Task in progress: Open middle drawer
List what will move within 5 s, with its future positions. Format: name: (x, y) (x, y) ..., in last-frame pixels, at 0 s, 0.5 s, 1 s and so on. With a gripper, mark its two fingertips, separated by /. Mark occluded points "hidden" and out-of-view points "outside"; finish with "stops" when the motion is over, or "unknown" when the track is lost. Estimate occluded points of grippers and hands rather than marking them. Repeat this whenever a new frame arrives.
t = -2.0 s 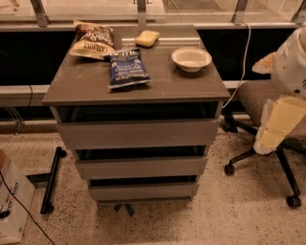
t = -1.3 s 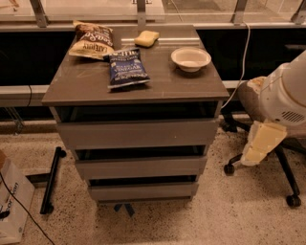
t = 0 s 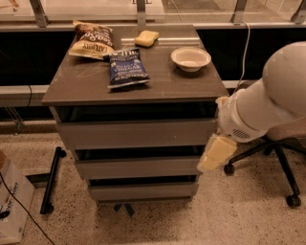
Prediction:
robot gripper: (218, 100)/(203, 169) (196, 116)/(174, 178) (180, 130)/(159, 187) (176, 137)/(155, 190) (178, 140)/(157, 189) (182, 144)/(160, 189) (184, 148)/(163, 189) (187, 150)/(167, 186) (189, 150)/(171, 180) (188, 149)/(169, 178) (186, 151)/(168, 176)

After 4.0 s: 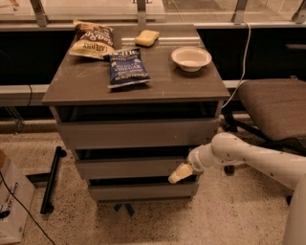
gray wooden drawer: (141, 160) (141, 160) (141, 161) (140, 163) (140, 166) (140, 165) (141, 165) (141, 165) (141, 167) (141, 171) (141, 178)
robot gripper: (189, 150)/(171, 180) (188, 149)/(169, 178) (186, 151)/(168, 176) (183, 156)/(170, 173) (179, 160)/(168, 177) (181, 158)/(166, 182) (181, 156)/(166, 185) (182, 156)/(169, 188) (185, 160)/(174, 192) (182, 170)/(176, 189) (182, 180)/(178, 194)

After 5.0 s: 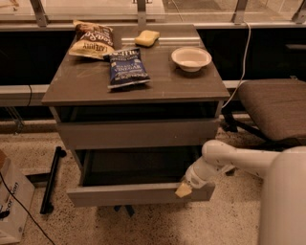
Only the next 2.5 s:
gray wooden drawer: (141, 178) (141, 183) (141, 188) (141, 192) (141, 195) (141, 198)
robot gripper: (182, 180)/(178, 194) (184, 185)/(171, 204) (186, 190)/(165, 214) (186, 196)/(161, 221) (183, 202)/(163, 223) (181, 209)/(164, 224)

